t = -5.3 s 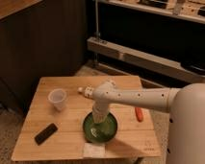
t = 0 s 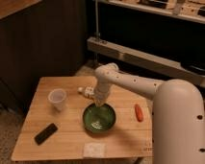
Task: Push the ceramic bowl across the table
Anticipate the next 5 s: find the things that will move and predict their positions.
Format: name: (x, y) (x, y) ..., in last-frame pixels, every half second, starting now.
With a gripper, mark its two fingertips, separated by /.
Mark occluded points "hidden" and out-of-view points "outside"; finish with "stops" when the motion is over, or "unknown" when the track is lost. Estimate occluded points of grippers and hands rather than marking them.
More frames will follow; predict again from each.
green ceramic bowl: (99, 118) (99, 117) (100, 116) (100, 115) (100, 114) (100, 113) (100, 112) (100, 110) (100, 109) (100, 108) (101, 107)
robot's right gripper: (98, 105)/(95, 106) (100, 104)/(96, 104) (101, 103)/(98, 103) (102, 101)/(99, 101) (103, 101)/(100, 101) (103, 100)/(100, 100) (102, 100)/(99, 100) (101, 100)/(98, 100) (100, 99)/(97, 99) (98, 98)/(95, 98) (96, 97)/(93, 97)

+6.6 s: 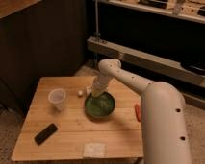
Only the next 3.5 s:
green ceramic bowl: (100, 105) (99, 104) (98, 103) (97, 102) (94, 101) (91, 100) (86, 99) (79, 97)
small white bottle: (93, 90) (93, 88) (93, 88) (93, 87) (92, 86) (92, 85) (90, 84) (88, 83)
robot's right gripper: (94, 96)/(91, 96) (94, 96)/(91, 96) (92, 97)/(89, 97) (89, 97)/(86, 98) (86, 97)/(83, 98) (81, 98)/(78, 99) (75, 98)/(73, 99) (69, 99)/(66, 99)

